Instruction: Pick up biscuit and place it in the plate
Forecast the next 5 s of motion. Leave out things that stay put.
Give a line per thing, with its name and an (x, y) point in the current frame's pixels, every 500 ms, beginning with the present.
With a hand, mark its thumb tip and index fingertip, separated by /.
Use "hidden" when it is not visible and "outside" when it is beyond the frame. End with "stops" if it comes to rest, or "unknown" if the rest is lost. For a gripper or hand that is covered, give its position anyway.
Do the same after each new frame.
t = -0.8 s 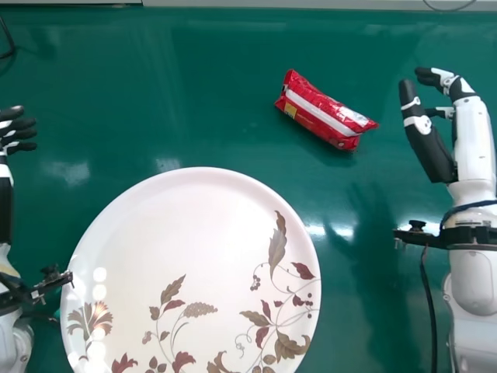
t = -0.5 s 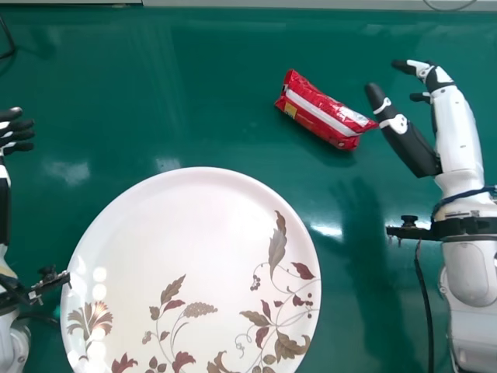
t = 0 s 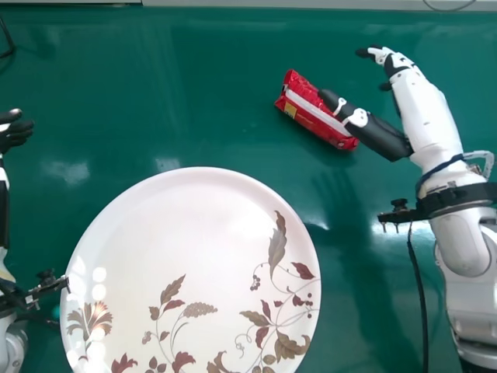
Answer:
red biscuit packet: (324, 111) (324, 111) (324, 111) (323, 110) (325, 108) (328, 98) (324, 87) (321, 69) (304, 58) (277, 79) (245, 125)
left robot hand: (0, 151)/(20, 113) (0, 152)/(22, 113) (0, 152)/(18, 113) (0, 152)/(15, 113) (0, 152)/(15, 113) (0, 153)/(16, 115) (0, 154)/(19, 117) (0, 154)/(20, 117) (0, 153)/(22, 117) (0, 150)/(25, 115) (1, 147)/(30, 113)
right robot hand: (321, 92)/(356, 53) (301, 104)/(332, 70) (300, 120)/(331, 88) (302, 133)/(334, 104) (311, 125)/(341, 105) (318, 112)/(343, 95) (315, 104)/(342, 84) (313, 90)/(342, 67) (297, 84)/(330, 56) (273, 105)/(307, 73) (248, 151)/(277, 114)

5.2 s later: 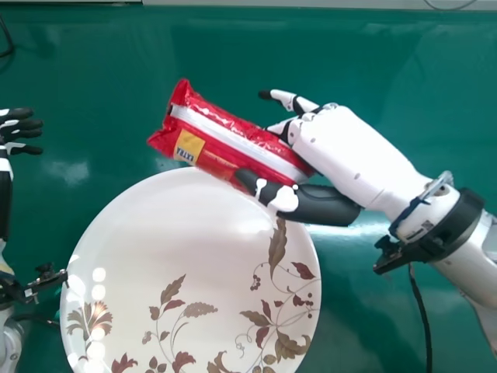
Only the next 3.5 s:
red biscuit packet: (232, 145) (222, 189) (213, 223) (203, 240) (199, 246) stops
left robot hand: (2, 145)/(33, 112) (5, 144)/(36, 110) (6, 142)/(36, 109) (4, 141)/(34, 107) (4, 140)/(33, 109) (4, 140)/(34, 113) (4, 142)/(34, 117) (3, 150)/(31, 124)
right robot hand: (237, 173)/(264, 133) (226, 213)/(249, 174) (222, 246)/(237, 198) (228, 268)/(228, 196) (244, 244)/(239, 176) (266, 190)/(263, 145) (294, 142)/(292, 116) (349, 115)/(338, 100)

